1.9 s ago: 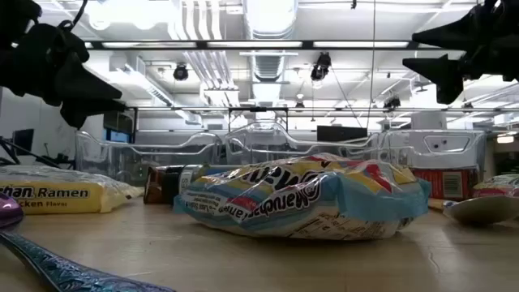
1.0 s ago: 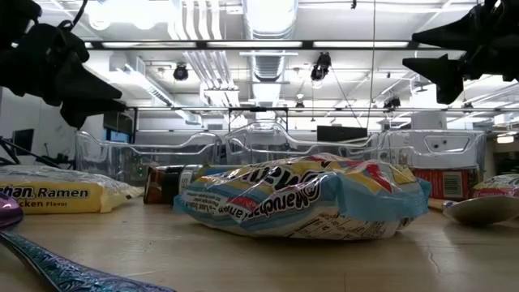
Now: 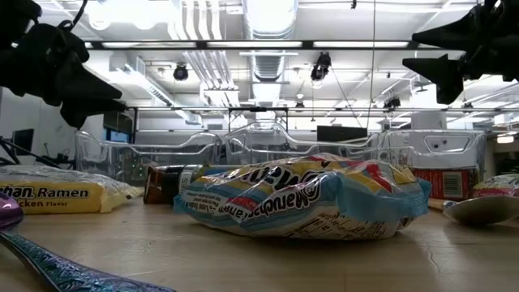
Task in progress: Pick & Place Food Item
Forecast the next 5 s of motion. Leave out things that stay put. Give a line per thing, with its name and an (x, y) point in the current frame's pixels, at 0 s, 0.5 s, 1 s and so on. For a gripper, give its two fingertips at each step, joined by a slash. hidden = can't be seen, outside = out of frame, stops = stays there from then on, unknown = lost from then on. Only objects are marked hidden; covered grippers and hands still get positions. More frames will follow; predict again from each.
robot's left gripper: (125, 109)/(121, 98) (125, 109)/(122, 97) (133, 50)/(130, 27) (129, 41)/(129, 19) (136, 45)/(138, 23) (141, 36)/(140, 11) (137, 49)/(140, 30) (136, 53)/(138, 34) stops
robot's right gripper: (411, 40)/(402, 62) (411, 40)/(402, 62) outside outside outside/(422, 10) outside/(431, 25) (503, 60)/outside (513, 106)/outside outside outside outside

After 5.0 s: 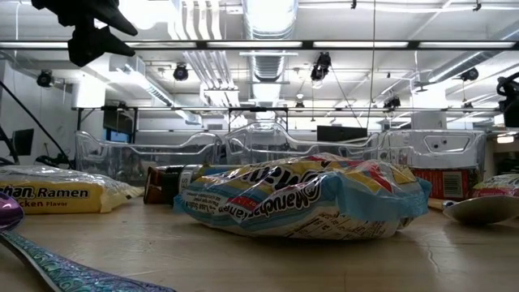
teal-handled spoon: hidden hidden hidden hidden (455, 58) (429, 100) (403, 142) hidden hidden hidden hidden
robot's left gripper: (135, 55)/(137, 36) (135, 54)/(137, 34) (135, 54)/(138, 34) (135, 54)/(138, 35) (141, 44)/(143, 23) stops
robot's right gripper: outside outside outside outside (432, 57)/(434, 58) (394, 103)/(396, 103) (390, 143)/(391, 144) (395, 170)/(397, 170) (396, 179)/(398, 179) (393, 181)/(396, 181) (390, 180)/(401, 182)

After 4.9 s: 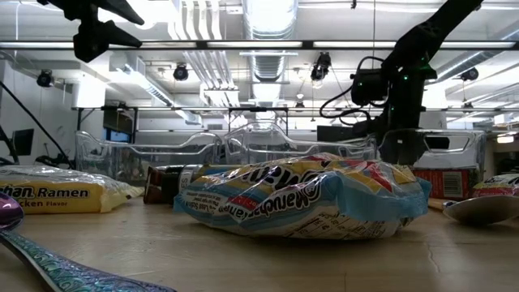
robot's right gripper: (390, 180)/(401, 182) (391, 151)/(404, 155) (407, 89)/(412, 101) (432, 85)/(432, 101) (462, 113)/(458, 126) (455, 126)/(454, 138) (443, 127)/(450, 138) (452, 130)/(461, 141) (462, 134)/(473, 148) (459, 133)/(473, 155) (457, 148)/(470, 163)

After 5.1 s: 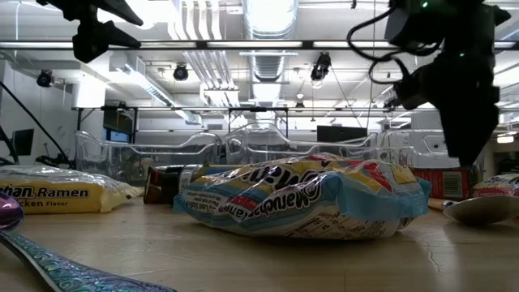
red rectangular food can: (444, 185) (444, 185) (448, 184) (445, 173) (415, 133) (361, 75) (318, 26) (310, 17) (297, 22) (288, 23) (283, 22)
robot's left gripper: (141, 46)/(143, 25) (141, 46)/(144, 25) (141, 46)/(144, 25) (142, 45)/(144, 24) (143, 40)/(146, 17) (177, 21)/outside (234, 22)/outside (263, 37)/outside (263, 41)/outside (265, 42)/outside (270, 33)/(281, 5)
robot's right gripper: (453, 158)/(465, 169) (451, 187)/(455, 183) (462, 183)/(463, 181) (458, 172)/(458, 171) (429, 123)/(427, 125) (360, 36)/(359, 47) (325, 24)/(323, 31) (321, 24)/(321, 31) (307, 24)/(309, 31) (294, 24)/(298, 32) (289, 20)/(293, 29)

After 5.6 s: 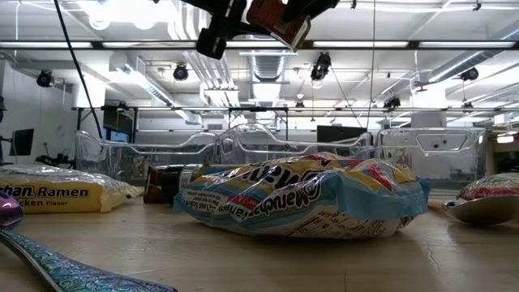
red rectangular food can: (278, 20) (226, 56) (173, 91) (121, 127) (125, 148) (128, 162) (126, 164) stops
robot's left gripper: (268, 34)/(280, 6) (259, 38)/(271, 11) (159, 74)/(175, 61) (117, 123)/(135, 120) (124, 144)/(143, 142) (124, 157)/(142, 156) (117, 165)/(136, 164) (114, 163)/(147, 161) (130, 131)/(159, 121) (139, 67)/(145, 57) (55, 35)/(48, 15)
robot's right gripper: (287, 19)/(292, 29) (285, 15)/(292, 28) (308, 5)/(319, 20) outside outside outside stops

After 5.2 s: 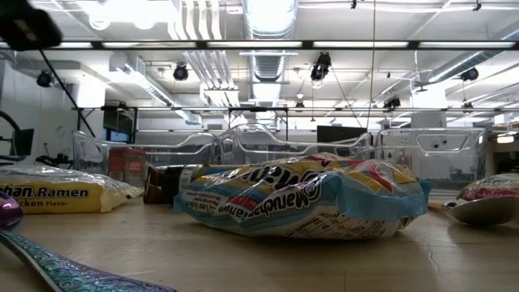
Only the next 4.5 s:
robot's right gripper: outside outside outside/(362, 10) stops

